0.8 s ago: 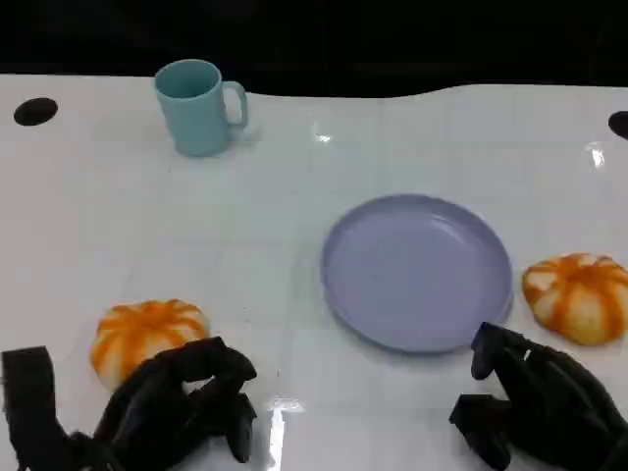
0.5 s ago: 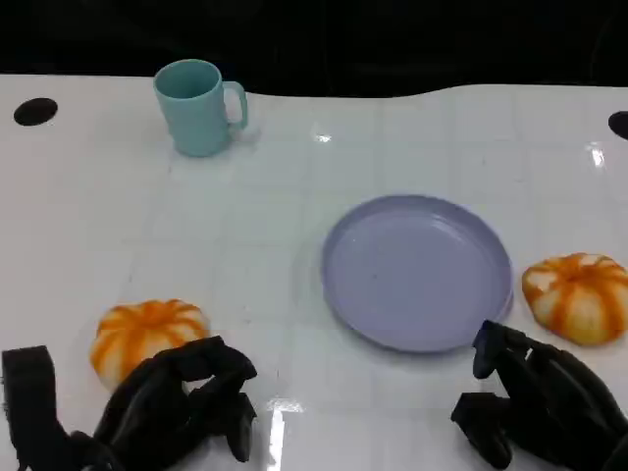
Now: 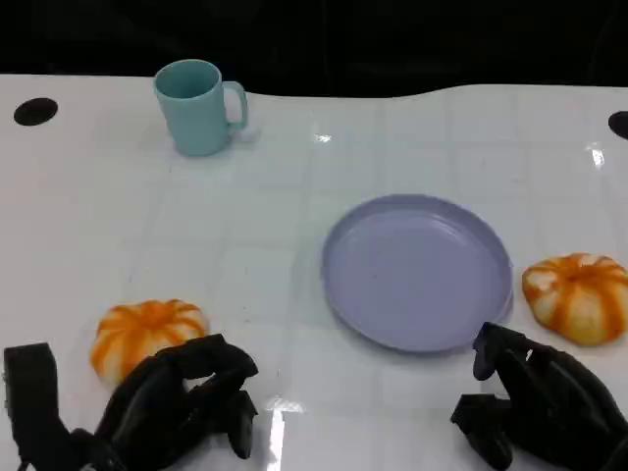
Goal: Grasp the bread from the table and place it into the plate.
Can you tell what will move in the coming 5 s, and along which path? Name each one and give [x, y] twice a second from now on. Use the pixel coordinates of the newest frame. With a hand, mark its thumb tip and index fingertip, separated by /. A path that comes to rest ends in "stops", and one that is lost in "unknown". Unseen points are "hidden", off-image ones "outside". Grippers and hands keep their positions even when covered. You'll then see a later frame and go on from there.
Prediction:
orange-striped bread ring: [150, 345] [150, 345] [150, 345] [150, 345] [150, 345] [149, 342] [147, 321] [149, 307] [147, 302] [142, 306] [178, 271]
left robot hand: [242, 455]/[255, 371] [239, 425]/[256, 348] [236, 396]/[257, 325] [210, 388]/[234, 292] [176, 406]/[207, 291] [159, 394]/[187, 289] [153, 368]/[179, 281] [153, 345]/[173, 281] [172, 335]/[172, 278] [171, 335]/[166, 282] [206, 295]/[201, 245]

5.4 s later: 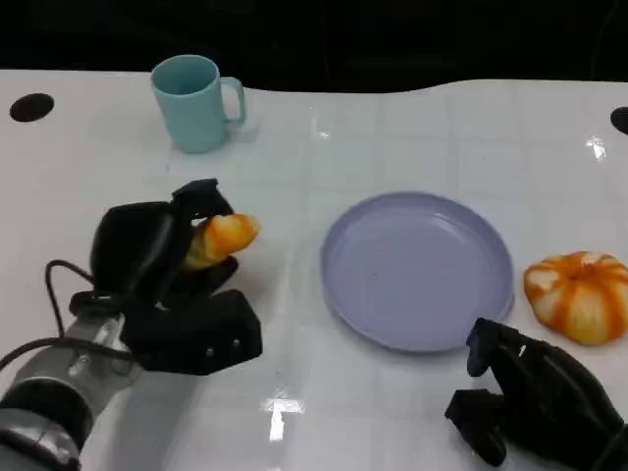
orange-striped bread ring: [206, 242] [280, 231] [348, 232] [384, 244] [407, 268] [396, 265] stops
left robot hand: [234, 263]/[230, 215] [304, 254]/[305, 205] [363, 263]/[369, 204] [383, 283]/[400, 214] [379, 302]/[409, 207] [368, 292]/[401, 175] [344, 285]/[361, 190] [285, 335]/[302, 279] [246, 389]/[257, 351] [245, 421]/[244, 375] [243, 435]/[244, 390]
right robot hand: [498, 463]/[475, 374] [496, 463]/[473, 375] [497, 465]/[473, 378] [498, 467]/[473, 379] [498, 467]/[473, 380] [498, 467]/[473, 381] [498, 466]/[474, 378] [500, 468]/[473, 383] [500, 469]/[472, 385] stops

